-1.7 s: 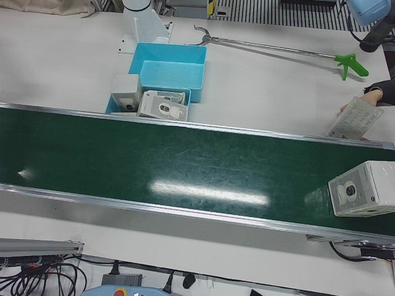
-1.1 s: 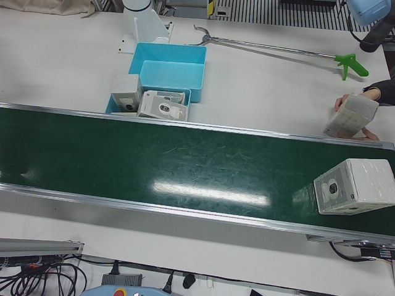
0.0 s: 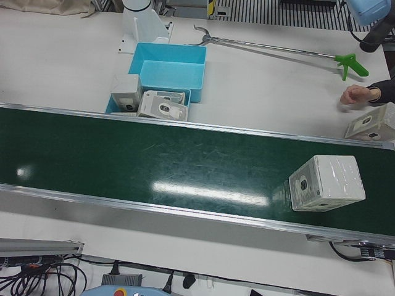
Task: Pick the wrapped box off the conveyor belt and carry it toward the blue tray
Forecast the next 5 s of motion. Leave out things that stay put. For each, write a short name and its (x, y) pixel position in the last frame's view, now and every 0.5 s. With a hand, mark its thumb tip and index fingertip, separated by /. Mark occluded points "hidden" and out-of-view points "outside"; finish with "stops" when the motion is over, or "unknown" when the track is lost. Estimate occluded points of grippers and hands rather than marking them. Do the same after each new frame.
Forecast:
white wrapped box: (327, 183) (313, 181) (300, 180) (286, 178) (273, 176) (259, 175) (246, 173) (232, 172) (219, 170) (205, 169) (191, 167)
white wrapped box: (373, 125) (378, 125) (382, 125) (385, 125) (379, 124) (377, 126) (381, 128) (377, 126) (373, 123) stops
human hand on the left: (347, 99)/(342, 102) (356, 106)/(350, 112) (364, 114)/(359, 121) (369, 118)/(364, 127) (358, 104)/(353, 110) (363, 102)/(351, 111) (383, 116)/(358, 131) (375, 114)/(353, 127) (367, 112)/(348, 124) (366, 113)/(346, 126) (364, 113)/(344, 128)
human hand on the right: (384, 132)/(364, 140) outside outside outside outside outside outside outside (378, 133)/(356, 139) (375, 134)/(348, 138) (371, 135)/(340, 137)

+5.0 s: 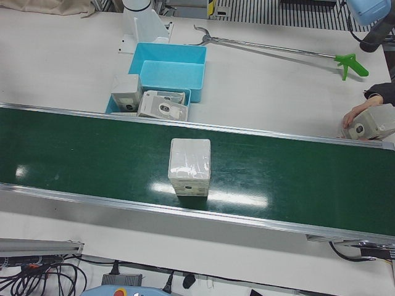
white wrapped box: (189, 167) (175, 165) (164, 164) (152, 163) (140, 161) (128, 160) (116, 158) (104, 157) (92, 155) (80, 154) (68, 152)
human hand on the left: (364, 113)/(344, 128) (363, 113)/(343, 128) (362, 113)/(343, 127) (361, 113)/(342, 127) (361, 113)/(341, 126) (361, 113)/(342, 127) (361, 113)/(343, 127) (361, 113)/(344, 126) (360, 113)/(347, 122) (359, 112)/(348, 118) (359, 107)/(346, 113)

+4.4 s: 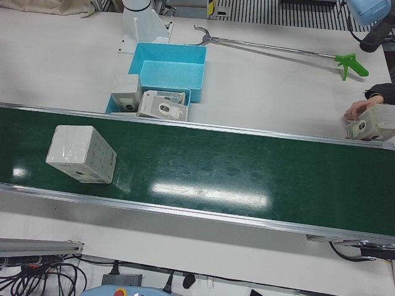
white wrapped box: (81, 154) (70, 153) (58, 151) (47, 150) (37, 148) (27, 147) (20, 147) (13, 146) (7, 146) (5, 147) (4, 148)
white wrapped box: (373, 123) (367, 121) (360, 118) (362, 120) stops
human hand on the left: (359, 113)/(349, 119) (359, 108)/(347, 113) (359, 103)/(344, 107) (359, 105)/(343, 112) (359, 107)/(342, 116) (359, 109)/(341, 120) (360, 108)/(343, 118) (361, 107)/(345, 115) stops

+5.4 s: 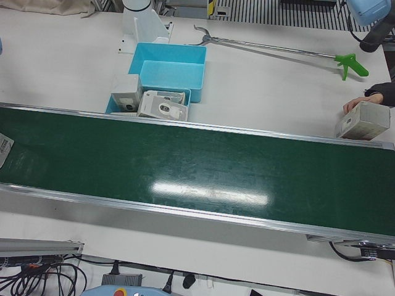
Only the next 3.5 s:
white wrapped box: (2, 149) (4, 128) (6, 108) (28, 95) (65, 87) (102, 80) (120, 84) (122, 96)
white wrapped box: (364, 121) (364, 121) (365, 121) (365, 120) (366, 119) (367, 118) (375, 139) (387, 178)
human hand on the left: (360, 106)/(346, 113) (358, 108)/(346, 114) (356, 110)/(346, 116) (356, 110)/(346, 116) (357, 109)/(346, 116) (359, 108)/(345, 115) (357, 108)/(348, 115) (352, 107)/(353, 115)
five-fingered robot hand: outside outside outside outside outside (106, 51)/(110, 78) (106, 46)/(105, 77) (105, 36)/(95, 75)

